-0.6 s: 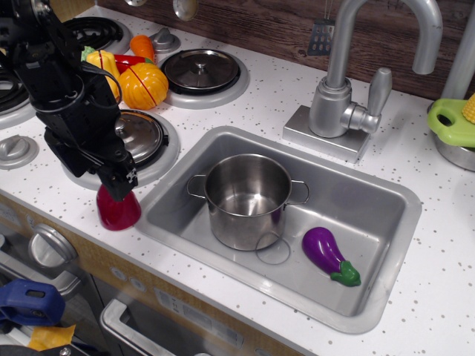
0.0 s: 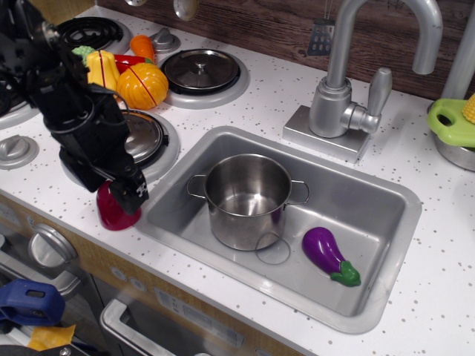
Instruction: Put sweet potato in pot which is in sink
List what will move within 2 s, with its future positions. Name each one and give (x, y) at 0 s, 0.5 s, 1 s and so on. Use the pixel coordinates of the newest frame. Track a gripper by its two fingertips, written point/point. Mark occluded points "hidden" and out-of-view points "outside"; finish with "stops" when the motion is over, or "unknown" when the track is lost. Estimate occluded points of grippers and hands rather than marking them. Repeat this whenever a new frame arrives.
dark red toy sweet potato: (118, 205) (124, 208) (152, 194) (203, 186) (249, 198)
black robot gripper: (92, 190)/(131, 213) (99, 200)/(137, 219) (131, 185)/(166, 204) (182, 165)/(215, 189) (223, 160)/(258, 188)

